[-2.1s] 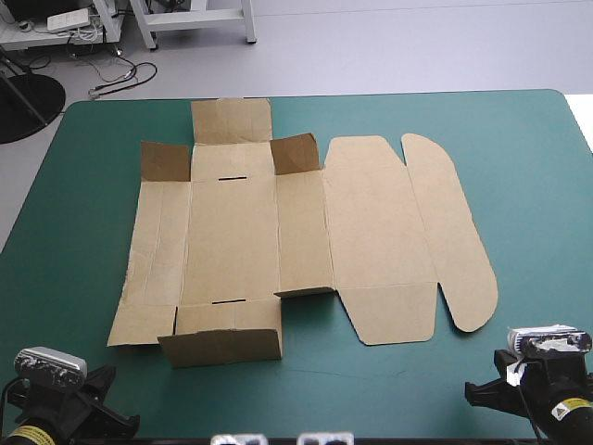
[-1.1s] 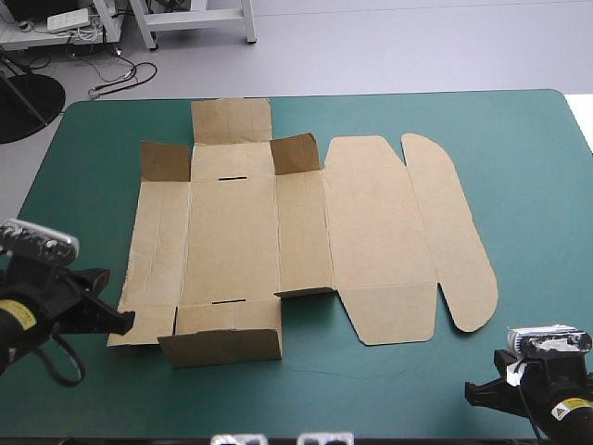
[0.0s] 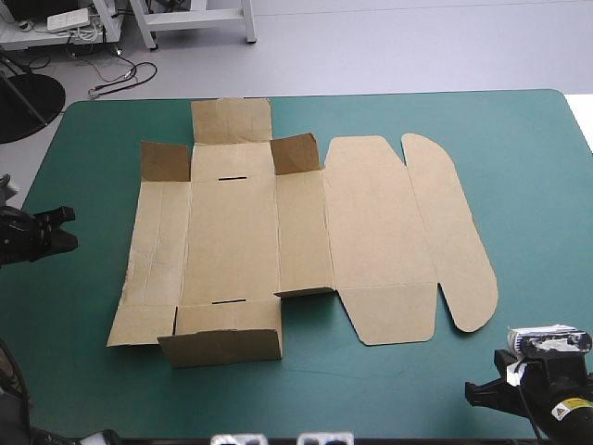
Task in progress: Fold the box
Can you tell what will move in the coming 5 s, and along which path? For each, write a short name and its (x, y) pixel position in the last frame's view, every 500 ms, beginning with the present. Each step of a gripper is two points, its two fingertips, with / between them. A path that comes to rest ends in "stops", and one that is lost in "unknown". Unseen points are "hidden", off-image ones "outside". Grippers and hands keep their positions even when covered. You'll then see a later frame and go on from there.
brown cardboard box: (295, 236) (295, 236) (295, 236) (295, 236) (297, 238) (304, 247) (330, 260) (341, 279) (363, 302) stops
left gripper: (73, 213)/(77, 244) (120, 247)/(108, 257) (142, 262)/(126, 273) (156, 267)/(140, 279) (174, 266)/(163, 275) (176, 251)/(170, 256) (204, 196)/(200, 193) (241, 169)/(238, 162) (284, 180)/(282, 172) (289, 186)/(288, 177) (287, 187)/(286, 179)
right gripper: (466, 390)/(496, 355) (466, 390)/(496, 355) (466, 390)/(496, 355) (466, 390)/(496, 355) (466, 390)/(496, 355) (466, 390)/(496, 355) (466, 390)/(496, 355) (466, 390)/(496, 355) (496, 325)/(531, 295) (489, 213)/(516, 206) (462, 130)/(473, 149)

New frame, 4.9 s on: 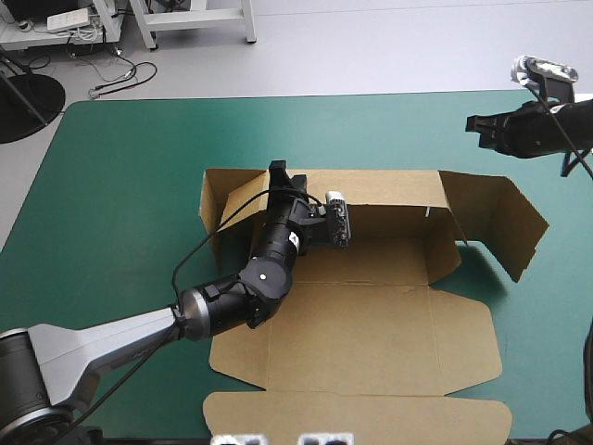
brown cardboard box: (362, 303) (359, 304) (352, 305) (347, 307) (342, 308) (335, 310) (335, 310) (337, 312) (343, 312) (348, 312) (350, 311)
left gripper: (287, 187)/(286, 179) (286, 187)/(285, 179) (283, 187)/(282, 178) (283, 187)/(282, 179) (282, 188)/(281, 180) (282, 188)/(281, 180) (283, 189)/(282, 181) (294, 193)/(296, 184) (318, 200)/(326, 190) (341, 207)/(356, 195) (260, 93)/(318, 88)
right gripper: (467, 124)/(480, 140) (459, 149)/(470, 171) (457, 181)/(469, 194) (444, 218)/(451, 215) (430, 254)/(433, 236) (438, 293)/(431, 259) (433, 282)/(430, 267) (420, 249)/(431, 274) (425, 244)/(433, 268) (430, 239)/(435, 263) (433, 235)/(435, 258)

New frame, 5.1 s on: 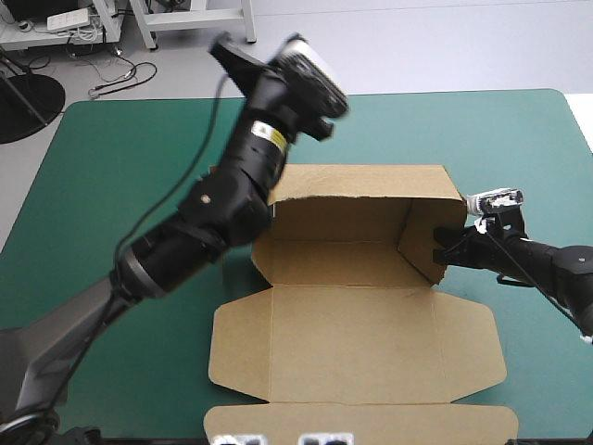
brown cardboard box: (350, 311) (342, 307) (316, 294) (312, 263) (313, 262) (313, 262) (316, 266) (326, 266) (334, 251) (326, 237) (317, 223)
left gripper: (221, 43)/(296, 40) (134, 112)/(143, 114) (117, 190)/(122, 193) (120, 222)/(125, 225) (120, 222)/(125, 225) (120, 222)/(125, 225) (121, 217)/(126, 220) (112, 201)/(117, 205) (109, 178)/(112, 183) (138, 158)/(140, 164) (165, 143)/(166, 149)
right gripper: (434, 235)/(435, 257) (417, 221)/(434, 226) (385, 182)/(401, 195) (385, 170)/(400, 184) (402, 129)/(418, 144) (404, 186)/(428, 190) (389, 195)/(411, 196) (403, 182)/(418, 182) (419, 154)/(433, 157) (420, 135)/(436, 142) (411, 122)/(427, 132)

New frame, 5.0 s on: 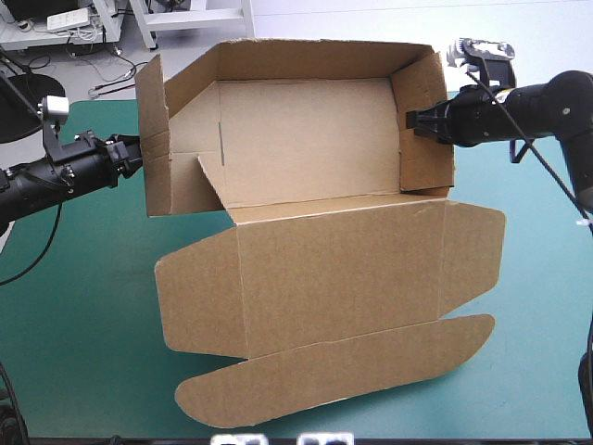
brown cardboard box: (317, 222) (302, 225) (306, 213) (297, 226) (288, 239) (281, 248) (285, 271) (288, 304) (288, 312) stops
left gripper: (166, 143)/(167, 148) (184, 145)/(185, 150) (201, 150)/(202, 155) (199, 164)/(196, 169) (197, 178)/(191, 183) (192, 182)/(184, 188) (197, 196)/(188, 200) (211, 222)/(200, 222) (219, 226)/(207, 226) (226, 243)/(202, 241) (230, 218)/(197, 211)
right gripper: (410, 122)/(426, 132) (381, 125)/(399, 133) (381, 116)/(401, 126) (365, 128)/(384, 136) (349, 140)/(368, 146) (338, 147)/(357, 154) (348, 171)/(366, 175) (359, 207)/(373, 206) (359, 220)/(373, 219) (355, 222)/(378, 223) (356, 194)/(383, 194)

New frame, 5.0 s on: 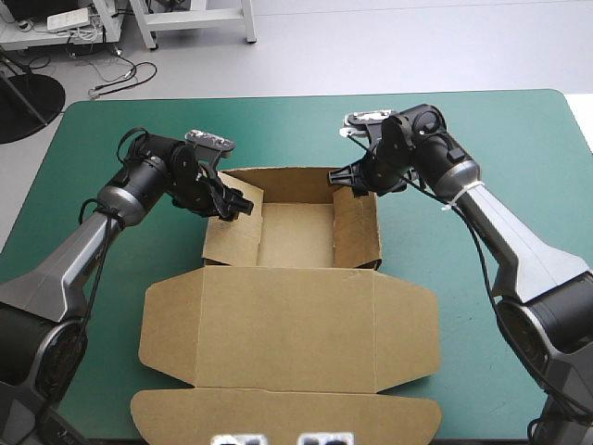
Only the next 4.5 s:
brown cardboard box: (290, 316) (290, 316) (296, 317) (379, 297) (489, 271) (501, 280) stops
left gripper: (230, 217)/(197, 210) (141, 113)/(168, 142) (88, 261)/(113, 313) (93, 346)/(118, 395) (93, 367)/(120, 415) (90, 365)/(118, 414) (94, 366)/(120, 421) (107, 368)/(129, 425) (119, 369)/(138, 429) (129, 370)/(145, 432)
right gripper: (356, 193)/(383, 193) (368, 206)/(394, 206) (365, 221)/(384, 221) (460, 210)/(471, 210) (585, 197)/(591, 199) (591, 199)/(591, 204) (584, 183)/(587, 187) (545, 258)/(559, 248) (505, 332)/(531, 310) (474, 390)/(509, 358)

